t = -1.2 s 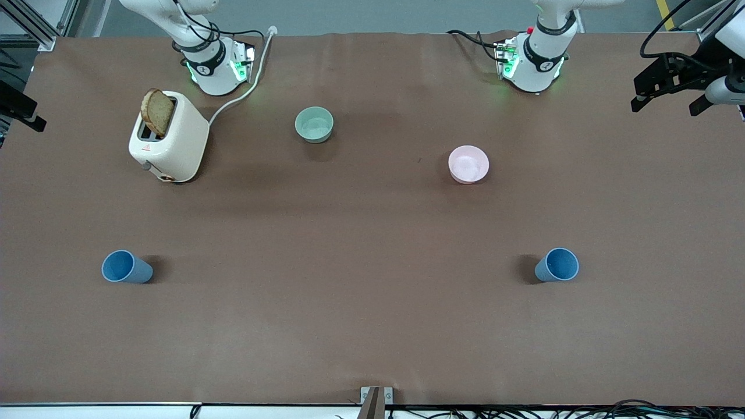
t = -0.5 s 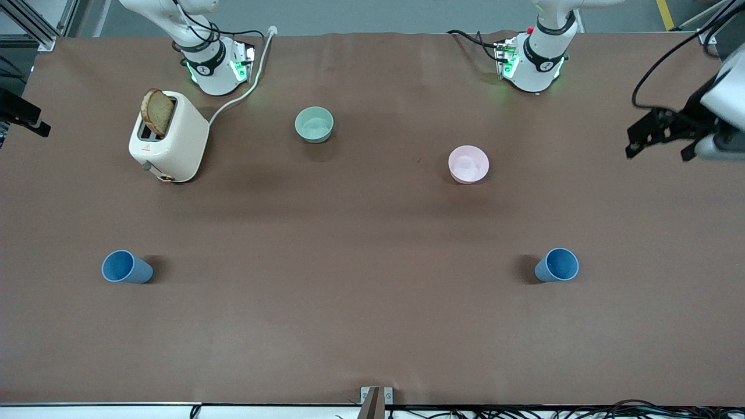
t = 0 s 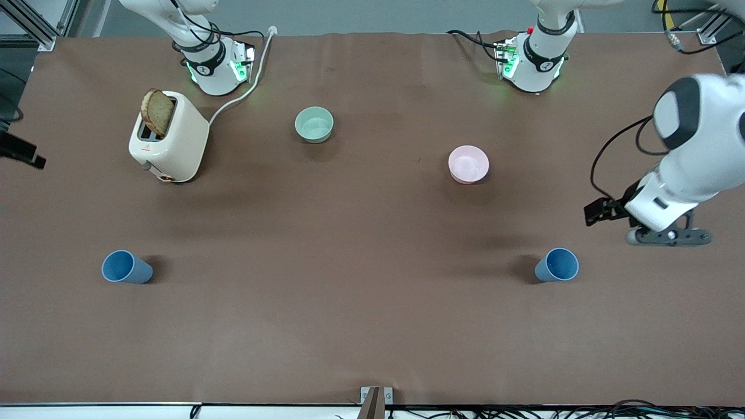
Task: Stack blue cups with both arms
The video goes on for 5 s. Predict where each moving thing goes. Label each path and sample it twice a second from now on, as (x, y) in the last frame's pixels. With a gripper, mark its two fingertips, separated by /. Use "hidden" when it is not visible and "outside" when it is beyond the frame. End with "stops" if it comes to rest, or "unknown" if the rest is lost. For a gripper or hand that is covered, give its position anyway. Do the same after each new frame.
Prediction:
blue cup: (127, 268) (127, 268) (127, 268) (127, 267) (121, 261) (93, 239) (70, 193) (67, 156) (122, 154) (211, 171) (299, 188)
blue cup: (556, 265) (556, 265) (556, 265) (548, 263) (508, 252) (426, 221) (394, 209) (382, 207) stops
robot's left gripper: (589, 223)/(629, 224) (571, 249)/(600, 249) (566, 264)/(583, 264) (571, 269)/(573, 269) (519, 249)/(521, 248) (435, 217)/(436, 217) (401, 203)/(403, 202) (386, 209)/(395, 203) (436, 228)/(469, 207) (546, 206)/(595, 197) (609, 154)/(667, 154)
robot's right gripper: outside/(45, 165) (44, 236)/(79, 237) (80, 266)/(112, 262) (101, 268)/(119, 266) (111, 265)/(113, 265) (75, 240)/(77, 239) (48, 188)/(50, 188) (46, 154)/(48, 154) (77, 145)/(79, 145) (180, 162)/(182, 163) (296, 185)/(298, 186)

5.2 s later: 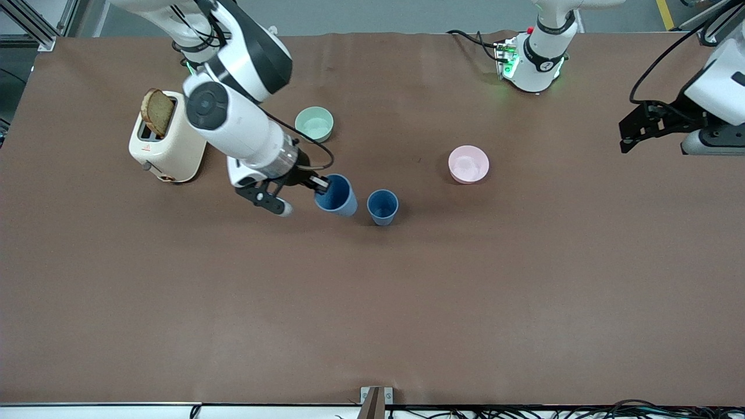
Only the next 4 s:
blue cup: (336, 196) (362, 197) (374, 198) (384, 203) stops
robot's left gripper: (625, 149)/(680, 150) (627, 138)/(682, 140) (619, 135)/(673, 137) (614, 133)/(667, 135) (606, 133)/(657, 136) (610, 133)/(662, 136) stops
robot's right gripper: (323, 189)/(325, 190) (350, 191)/(352, 192) (362, 191)/(364, 192) (362, 188)/(371, 192) (306, 196)/(336, 209) (141, 176)/(181, 187) (21, 152)/(69, 159) (7, 140)/(57, 146) unknown

